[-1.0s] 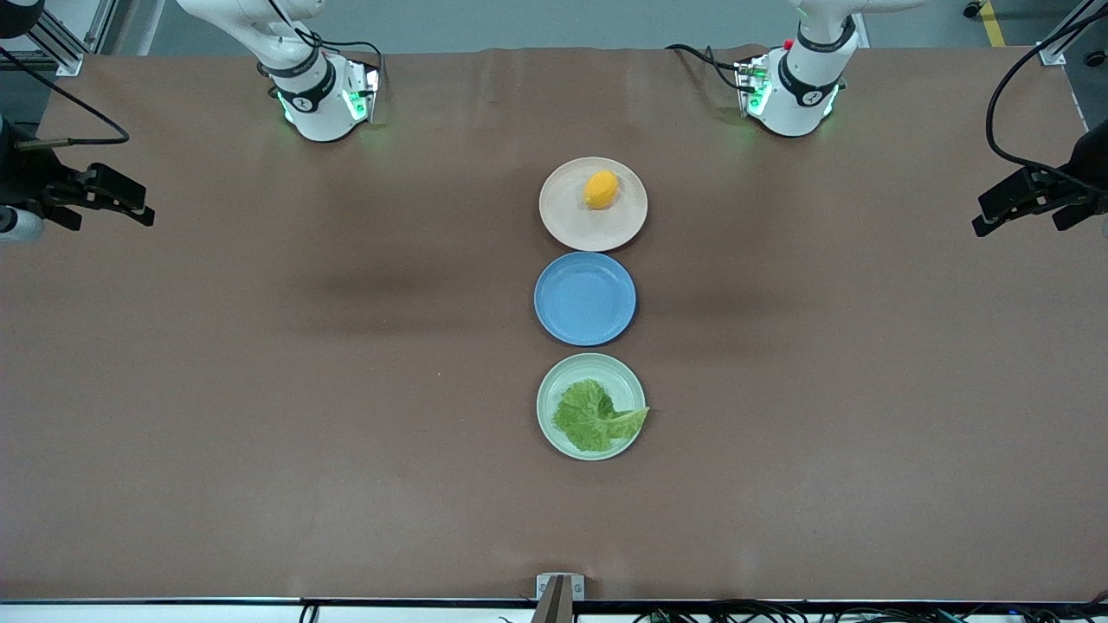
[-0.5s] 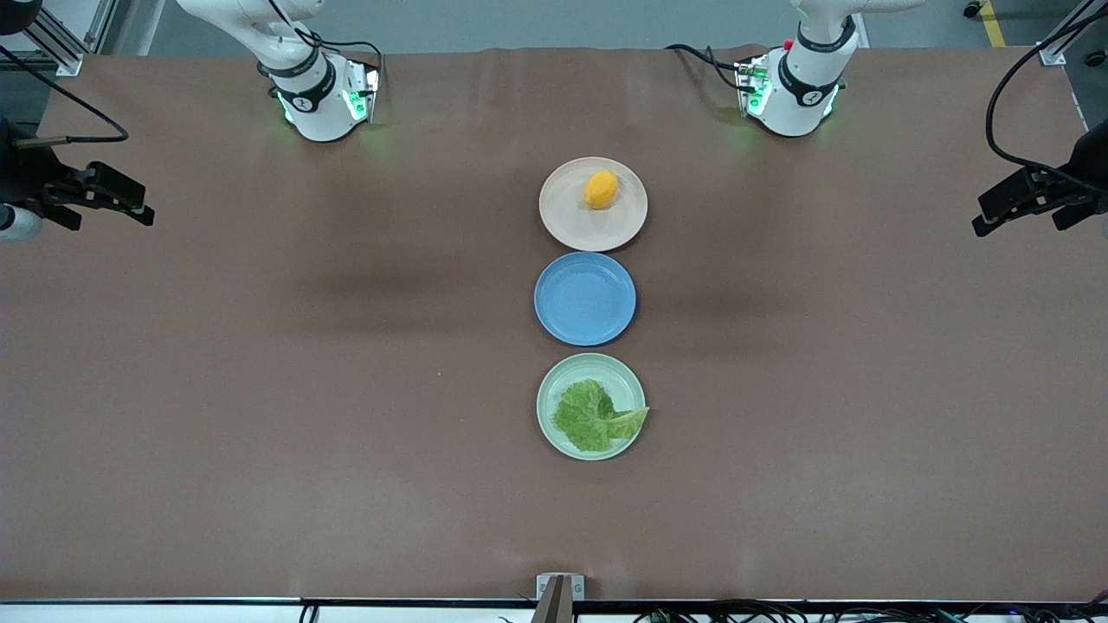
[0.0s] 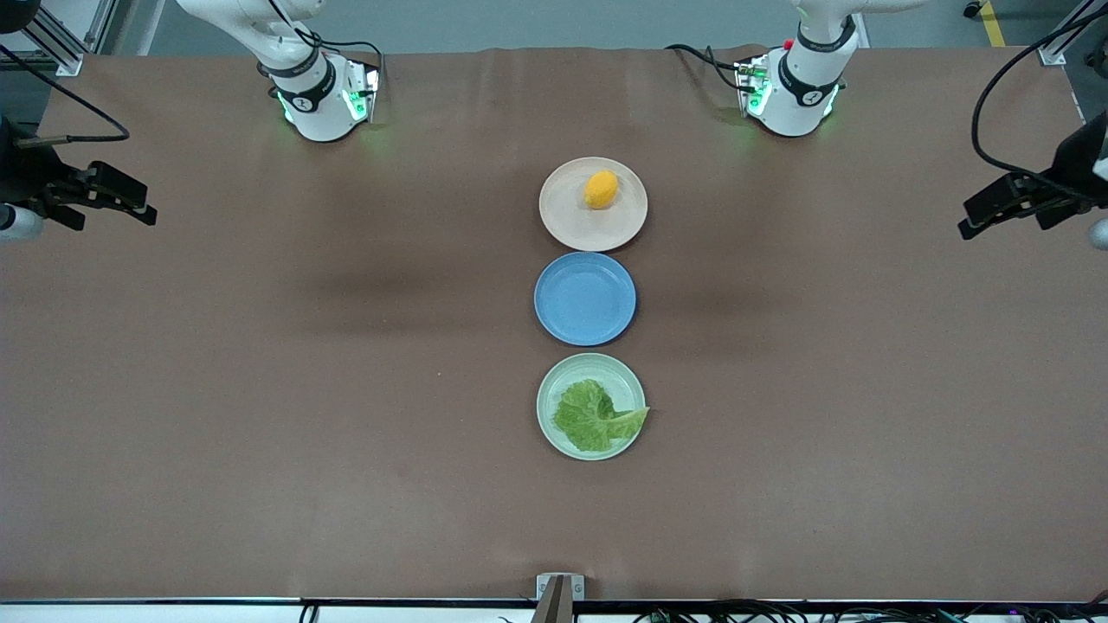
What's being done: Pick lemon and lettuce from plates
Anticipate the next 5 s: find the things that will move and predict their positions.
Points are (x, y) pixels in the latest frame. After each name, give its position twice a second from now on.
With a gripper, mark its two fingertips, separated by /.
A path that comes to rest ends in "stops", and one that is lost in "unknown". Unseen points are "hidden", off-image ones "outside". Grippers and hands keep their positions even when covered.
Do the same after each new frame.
green lettuce leaf: (596, 417) (596, 417) (596, 417) (596, 417) (596, 417) (596, 417) (596, 418) (596, 420) (616, 421) (651, 423) (687, 424)
robot's left gripper: (965, 234)/(1037, 224) (835, 272)/(899, 261) (720, 339)/(775, 322) (615, 411)/(660, 390) (576, 415)/(616, 397) (575, 411)/(610, 396) (575, 406)/(606, 393) (579, 404)/(601, 395) (586, 402)/(593, 399) (592, 398)/(594, 397) (666, 402)/(669, 400)
robot's right gripper: (87, 224)/(153, 219) (87, 224)/(153, 219) (85, 224)/(151, 219) (102, 236)/(166, 231) (190, 258)/(248, 254) (357, 201)/(413, 215) (519, 164)/(563, 183) (564, 175)/(601, 194) (580, 187)/(617, 203) (583, 184)/(618, 198) (589, 188)/(613, 198)

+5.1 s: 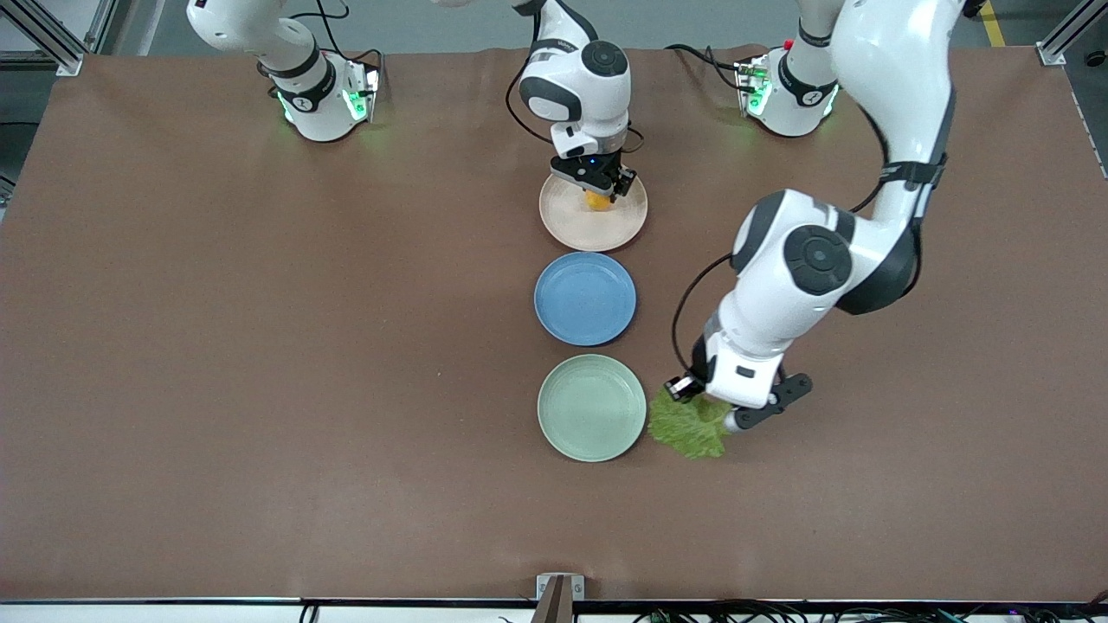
yellow lemon: (599, 192) (526, 232) (444, 270) (324, 299) (297, 312) (310, 317) stops
green lettuce leaf: (692, 424) (732, 384) (768, 349) (786, 336) stops
robot's left gripper: (684, 397)/(686, 396) (747, 345)/(749, 344) (762, 327)/(764, 326) (784, 315)/(786, 315) (791, 313)/(795, 312) (781, 317)/(815, 313) (813, 281)/(865, 276) (883, 235)/(943, 228) (949, 211)/(1017, 205) (965, 223)/(1038, 217) (965, 233)/(1038, 227)
robot's right gripper: (587, 188)/(612, 199) (554, 211)/(583, 222) (418, 277)/(451, 283) (294, 302)/(326, 303) (280, 314)/(311, 314) (294, 318)/(323, 318) (298, 321)/(327, 321) (288, 321)/(331, 321) (235, 316)/(287, 313) (138, 295)/(199, 291) (96, 283)/(162, 280)

